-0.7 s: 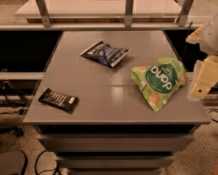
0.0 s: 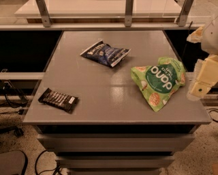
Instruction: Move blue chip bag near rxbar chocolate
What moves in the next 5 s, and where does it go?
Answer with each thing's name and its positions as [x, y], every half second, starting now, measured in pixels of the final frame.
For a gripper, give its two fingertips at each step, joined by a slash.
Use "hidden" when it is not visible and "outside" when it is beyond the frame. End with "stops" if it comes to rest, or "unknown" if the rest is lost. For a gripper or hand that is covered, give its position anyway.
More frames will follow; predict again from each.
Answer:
robot gripper: [193, 98]/[188, 39] [171, 85]/[169, 38] [149, 73]/[149, 36] [129, 63]/[132, 35] [112, 61]/[116, 36] [98, 60]/[104, 37] [94, 60]/[101, 39] [94, 61]/[101, 40] [96, 62]/[102, 42] [98, 62]/[102, 47] [101, 58]/[103, 49]

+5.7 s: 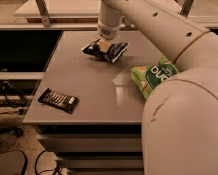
blue chip bag: [106, 50] [103, 46] [101, 42] [95, 48] [90, 54] [87, 55] [81, 59] [73, 65] [66, 71] [65, 74] [64, 75]
robot gripper: [104, 52]/[105, 48] [103, 48]/[104, 44] [102, 44]/[103, 40] [98, 49]/[98, 44] [93, 55]/[93, 49] [89, 57]/[90, 51] [83, 60]/[84, 54] [74, 66]/[76, 60] [66, 72]/[69, 66] [64, 75]/[66, 69] [63, 76]/[65, 70]

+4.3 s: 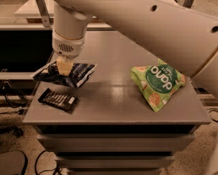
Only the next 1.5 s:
blue chip bag: [65, 74] [64, 75] [64, 78] [64, 82]
robot gripper: [64, 75]/[66, 69] [63, 76]/[66, 70] [61, 81]/[66, 66] [60, 87]/[66, 63]

